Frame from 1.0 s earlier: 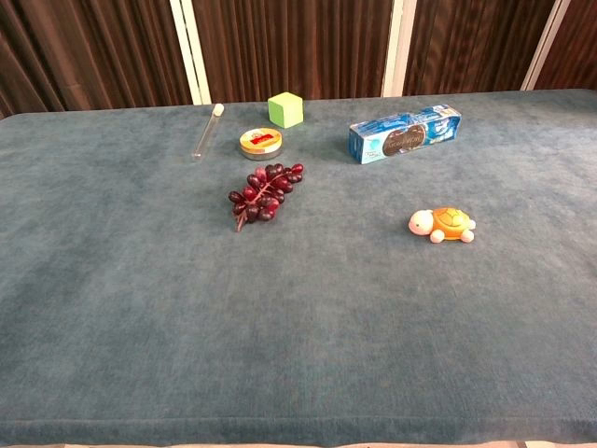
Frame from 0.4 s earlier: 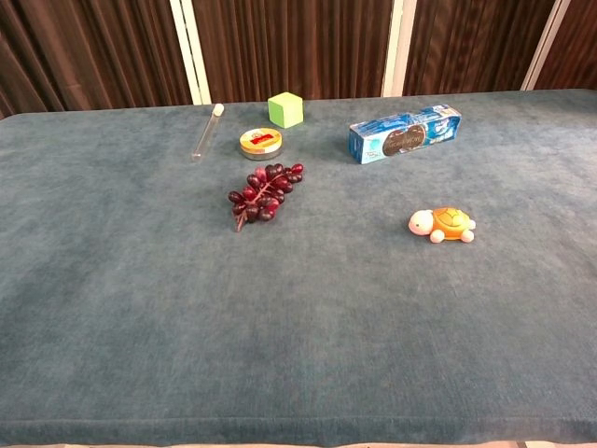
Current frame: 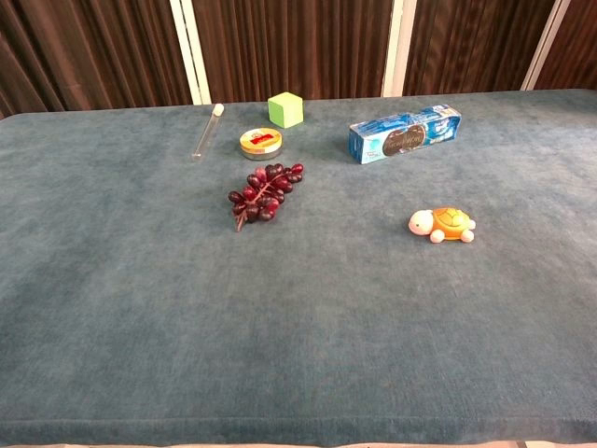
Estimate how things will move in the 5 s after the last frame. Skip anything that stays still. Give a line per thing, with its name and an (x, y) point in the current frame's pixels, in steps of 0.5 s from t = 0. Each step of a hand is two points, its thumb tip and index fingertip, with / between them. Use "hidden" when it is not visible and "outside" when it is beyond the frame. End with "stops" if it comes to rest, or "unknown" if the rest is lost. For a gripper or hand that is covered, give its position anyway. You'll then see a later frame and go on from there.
robot hand: outside (538, 193)/(518, 149) (481, 216)/(467, 181) (466, 234)/(453, 202) (458, 232)/(451, 208) (461, 228)/(454, 206) (476, 230)/(465, 191) (483, 238)/(469, 181) (459, 244)/(449, 205) (448, 236)/(446, 210) (450, 229)/(439, 206)

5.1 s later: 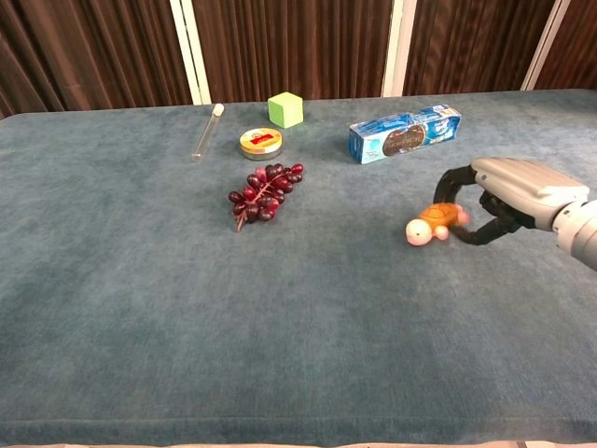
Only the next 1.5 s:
robot hand: (451, 228)/(437, 204) (471, 249)/(452, 168) outside outside

